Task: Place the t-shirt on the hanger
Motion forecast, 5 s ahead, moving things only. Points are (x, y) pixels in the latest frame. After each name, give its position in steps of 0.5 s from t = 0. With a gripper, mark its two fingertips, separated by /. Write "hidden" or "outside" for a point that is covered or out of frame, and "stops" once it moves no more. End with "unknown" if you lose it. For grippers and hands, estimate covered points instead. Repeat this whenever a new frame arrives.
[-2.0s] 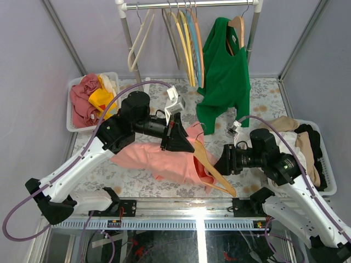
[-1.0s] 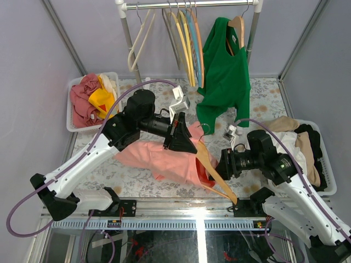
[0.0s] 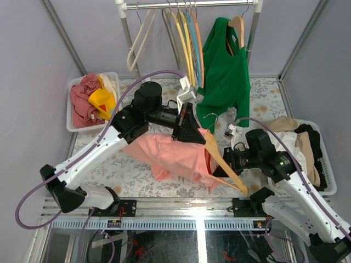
pink t-shirt: (174, 158) (171, 157) (167, 156) (173, 157) (183, 163) (191, 169) stops
light wooden hanger: (205, 157) (199, 152) (192, 148) (193, 150) (197, 158) (202, 164) (207, 166) (208, 167) (209, 168) (206, 166) (201, 162)
robot's left gripper: (206, 137)/(206, 139) (192, 132)/(193, 134) (188, 127)/(189, 129) (181, 106)/(182, 108) (177, 93)/(178, 94) (171, 80)/(171, 80) (204, 130)/(205, 131) (203, 149)/(205, 149) (215, 152)/(219, 154) (207, 155)/(212, 158) (206, 157)/(207, 157)
robot's right gripper: (213, 175)/(213, 175) (221, 161)/(221, 161) (225, 158)/(225, 158) (236, 156)/(236, 156) (231, 162)/(231, 162) (232, 174)/(232, 174) (231, 177)/(231, 177) (228, 188)/(228, 188) stops

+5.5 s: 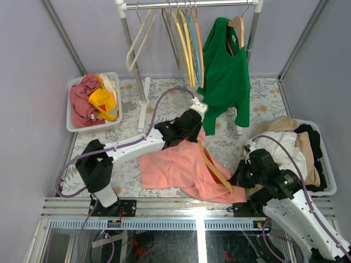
pink t-shirt: (188, 169) (185, 166) (184, 165) (186, 164) (188, 160) (186, 156) (183, 151) (185, 149) (192, 151) (196, 152) (195, 153)
light wooden hanger: (197, 158) (188, 150) (185, 146) (185, 143) (185, 139) (184, 136) (182, 132) (184, 130) (189, 132) (191, 133) (190, 135)
robot's left gripper: (195, 133)/(196, 133) (185, 127)/(185, 127) (183, 123)/(183, 124) (181, 119)/(182, 120) (179, 115)/(179, 115) (178, 109)/(179, 110) (181, 107)/(182, 107) (174, 105)/(175, 106) (172, 103)/(173, 103) (173, 104)/(174, 104) (179, 111)/(179, 112)
robot's right gripper: (229, 183)/(229, 183) (228, 177)/(228, 177) (232, 174)/(232, 174) (235, 171)/(235, 171) (239, 164)/(239, 164) (241, 155)/(241, 155) (233, 150)/(233, 150) (236, 146)/(236, 146) (242, 145)/(242, 145) (236, 146)/(236, 146) (231, 152)/(231, 152)

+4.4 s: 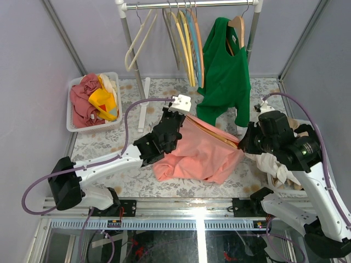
pink t-shirt: (196, 151) (195, 153) (194, 154) (195, 155) (196, 155) (195, 155) (194, 157) (193, 157) (193, 157) (194, 158) (196, 160)
light wooden hanger: (191, 133) (190, 135) (189, 137) (189, 138) (190, 139) (191, 144) (193, 150) stops
robot's left gripper: (173, 103)/(174, 104) (178, 110)/(179, 111) (177, 117)/(177, 117) (175, 119)/(178, 119) (170, 120)/(177, 122) (173, 118)/(185, 121) (213, 151)/(219, 155) (225, 164)/(228, 167) (230, 165)/(231, 166) (222, 145)/(223, 145) (212, 140)/(213, 140)
robot's right gripper: (240, 145)/(240, 145) (232, 154)/(232, 154) (230, 144)/(230, 144) (235, 147)/(235, 147) (236, 147)/(236, 147) (230, 150)/(230, 150) (232, 169)/(232, 169) (231, 174)/(231, 174) (234, 169)/(234, 169) (234, 158)/(234, 158) (235, 157)/(235, 157)

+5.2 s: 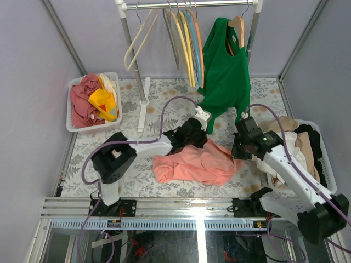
pink t-shirt: (196, 161) (195, 160) (195, 159) (195, 159) (195, 159) (195, 159) (195, 159) (190, 154) (186, 150) stops
light wooden hanger: (196, 150) (195, 150) (195, 149) (195, 149) (195, 149) (195, 149) (195, 149) (190, 145) (186, 142) stops
robot's left gripper: (206, 140)/(206, 140) (201, 134)/(202, 134) (198, 139)/(199, 140) (198, 140)/(198, 140) (198, 140)/(198, 140) (197, 141)/(198, 141) (197, 141)/(198, 141) (196, 142)/(197, 142) (195, 142)/(196, 142) (172, 125)/(173, 125) (162, 127)/(164, 127)
robot's right gripper: (233, 157)/(233, 157) (231, 162)/(231, 162) (220, 147)/(226, 147) (214, 159)/(218, 159) (216, 160)/(221, 160) (219, 157)/(225, 157) (219, 160)/(226, 160) (216, 157)/(216, 157) (212, 148)/(212, 148) (206, 134)/(212, 134) (187, 121)/(193, 121)

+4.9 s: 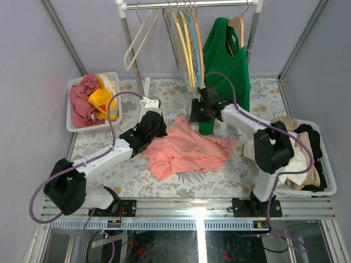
pink t-shirt: (185, 150) (185, 150) (184, 150) (185, 150) (180, 147) (177, 153) (175, 158) (171, 157) stops
light wooden hanger: (185, 141) (185, 141) (184, 141) (183, 141) (177, 140) (173, 145) (169, 150) stops
bunch of coloured plastic hangers: (186, 45) (186, 45) (187, 45) (188, 46) (185, 48) (181, 48) (177, 48) (180, 45) (177, 44) stops
robot's left gripper: (164, 126)/(165, 126) (160, 128)/(162, 128) (160, 129)/(162, 129) (161, 129)/(163, 129) (164, 123)/(167, 123) (164, 123)/(167, 123) (165, 128)/(168, 128) (167, 135)/(170, 135) (166, 138)/(169, 138) stops
robot's right gripper: (191, 121)/(198, 121) (183, 116)/(188, 116) (184, 116)/(187, 116) (188, 116)/(188, 116) (183, 109)/(183, 109) (191, 119)/(191, 119) (190, 127)/(190, 127) (190, 140)/(195, 138) (190, 134)/(197, 132) (189, 133)/(193, 133) (192, 131)/(192, 131)

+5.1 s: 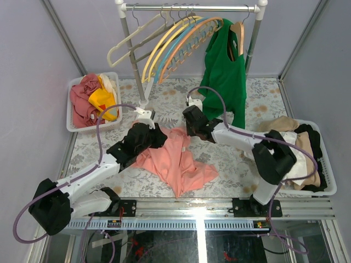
pink t-shirt: (172, 158) (171, 153) (172, 149) (171, 148) (172, 145) (177, 154) (177, 157) (171, 159) (167, 156) (163, 153) (159, 151)
light wooden hanger: (167, 150) (174, 145) (177, 140) (176, 139) (176, 135) (180, 148) (177, 151) (177, 153) (172, 147) (166, 142) (162, 137)
robot's left gripper: (164, 136)/(167, 136) (165, 119)/(169, 120) (164, 115)/(169, 116) (163, 110)/(169, 114) (164, 103)/(172, 111) (172, 120)/(178, 133) (181, 135)/(182, 148) (186, 141)/(187, 142) (178, 138)/(178, 140) (170, 138)/(171, 139) (164, 127)/(166, 129)
robot's right gripper: (191, 129)/(191, 129) (195, 120)/(195, 120) (192, 114)/(192, 114) (185, 108)/(185, 108) (184, 99)/(184, 99) (191, 122)/(191, 122) (189, 125)/(189, 125) (187, 120)/(187, 120) (183, 120)/(184, 112) (207, 119)/(217, 113) (217, 148)/(227, 146)

